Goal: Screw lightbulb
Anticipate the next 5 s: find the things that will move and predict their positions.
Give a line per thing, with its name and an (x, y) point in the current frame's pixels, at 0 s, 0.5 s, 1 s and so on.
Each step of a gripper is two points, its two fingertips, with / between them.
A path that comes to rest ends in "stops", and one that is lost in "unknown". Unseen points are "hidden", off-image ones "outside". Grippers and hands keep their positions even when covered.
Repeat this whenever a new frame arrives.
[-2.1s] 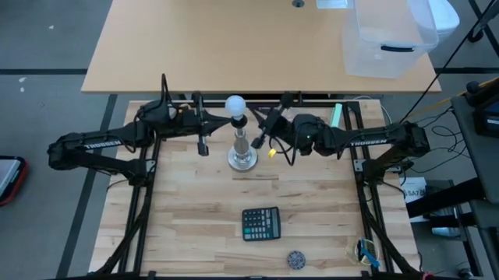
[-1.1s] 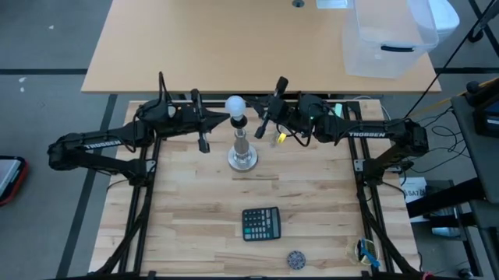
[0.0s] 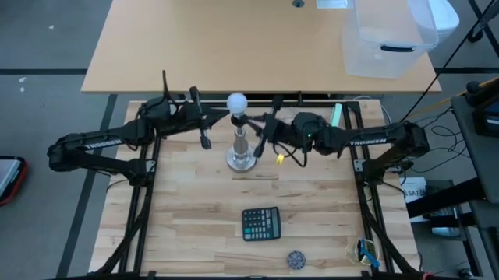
white light bulb: (237, 104) (237, 106) (235, 108) (234, 109) (233, 108) (228, 108) (228, 109) (232, 111) (236, 114) (238, 116) (240, 116)
robot's left gripper: (229, 110)/(229, 110) (231, 118)/(231, 118) (230, 118)/(230, 118) (226, 115)/(227, 121) (225, 111)/(227, 124) (223, 105)/(227, 124) (223, 105)/(227, 123) (224, 104)/(227, 122) (225, 104)/(227, 123) (224, 103)/(227, 121) (223, 100)/(227, 119)
robot's right gripper: (240, 115)/(240, 115) (243, 121)/(243, 121) (243, 120)/(247, 110) (239, 117)/(245, 101) (237, 115)/(243, 98) (225, 114)/(231, 98) (225, 119)/(231, 103) (227, 123)/(235, 107) (231, 121)/(242, 106) (234, 120)/(247, 107) (236, 124)/(248, 110)

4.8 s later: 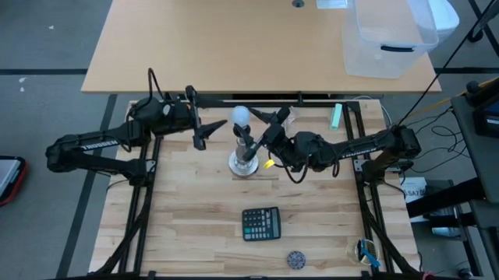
robot's left gripper: (224, 102)/(227, 120) (224, 102)/(228, 120) (225, 103)/(228, 121) (225, 103)/(228, 121) (224, 104)/(227, 122) (227, 115)/(228, 129) (230, 116)/(231, 127) (229, 109)/(231, 120) (230, 109)/(232, 121) (217, 112)/(219, 123) (216, 119)/(217, 131)
robot's right gripper: (235, 125)/(248, 111) (235, 122)/(249, 111) (235, 123)/(249, 113) (233, 137)/(247, 124) (255, 126)/(266, 119) (257, 106)/(257, 106) (251, 105)/(251, 105) (250, 111)/(250, 111) (245, 122)/(245, 122) (242, 134)/(242, 134) (225, 153)/(225, 153)

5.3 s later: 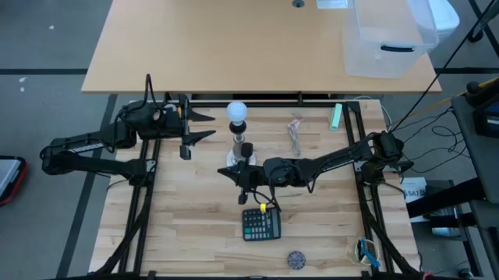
robot's left gripper: (216, 119)/(216, 131) (216, 119)/(216, 131) (216, 119)/(216, 131) (222, 120)/(222, 131) (224, 120)/(225, 131) (223, 116)/(225, 127) (223, 116)/(225, 127) (222, 112)/(224, 124) (213, 92)/(217, 102) (213, 105)/(214, 105) (225, 113)/(226, 113)
robot's right gripper: (218, 169)/(218, 169) (216, 182)/(216, 182) (258, 145)/(258, 145) (266, 111)/(266, 111) (252, 108)/(252, 107) (256, 106)/(260, 89) (248, 114)/(251, 92) (247, 99)/(252, 75) (250, 98)/(258, 79) (256, 96)/(256, 95) (249, 96)/(249, 96)

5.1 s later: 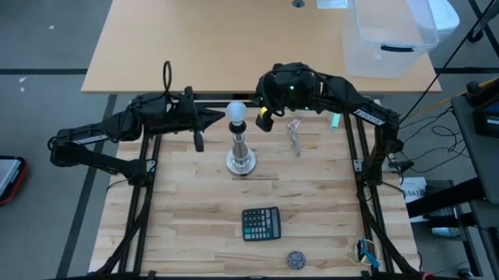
robot's left gripper: (226, 113)/(226, 113) (228, 113)/(228, 113) (228, 112)/(228, 112) (228, 107)/(228, 107) (221, 99)/(221, 99) (224, 107)/(224, 108) (224, 106)/(226, 117) (222, 104)/(226, 117) (224, 105)/(228, 118) (232, 107)/(236, 120) (231, 104)/(235, 117)
robot's right gripper: (249, 97)/(249, 97) (244, 103)/(244, 103) (245, 109)/(245, 109) (245, 114)/(245, 114) (261, 95)/(261, 95) (257, 107)/(260, 94) (246, 115)/(250, 97) (240, 119)/(244, 101) stops

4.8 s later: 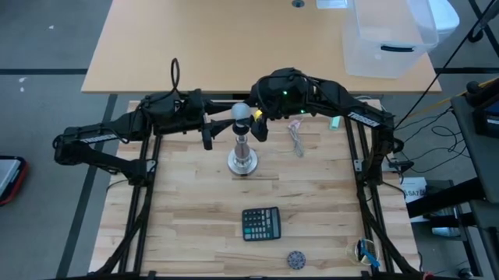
robot's left gripper: (232, 106)/(236, 119) (228, 104)/(232, 118) (223, 101)/(228, 114) (220, 119)/(224, 132) (231, 131)/(234, 142) (234, 128)/(236, 136) (242, 132)/(244, 136) (242, 130)/(243, 133) (241, 125)/(243, 128) (247, 124)/(249, 127) (247, 124)/(249, 127)
robot's right gripper: (237, 121)/(242, 105) (237, 117)/(243, 103) (233, 114)/(243, 101) (226, 121)/(234, 106) (226, 121)/(234, 106) (226, 120)/(234, 105) (227, 119)/(235, 104) (227, 118)/(235, 103) (227, 112)/(238, 99) (228, 114)/(237, 98) (231, 115)/(240, 98)

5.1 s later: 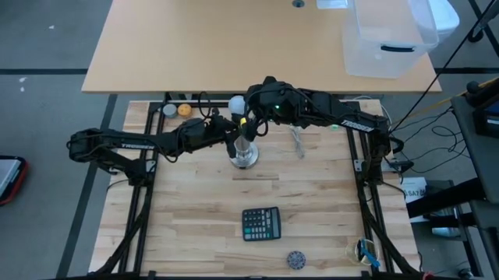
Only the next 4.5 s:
robot's right gripper: (232, 115)/(241, 100) (231, 112)/(242, 98) (228, 113)/(240, 96) (232, 108)/(241, 86) (232, 109)/(237, 87) (232, 110)/(234, 89) (232, 108)/(234, 90) (229, 104)/(235, 90) (226, 106)/(237, 93) (222, 108)/(235, 96)

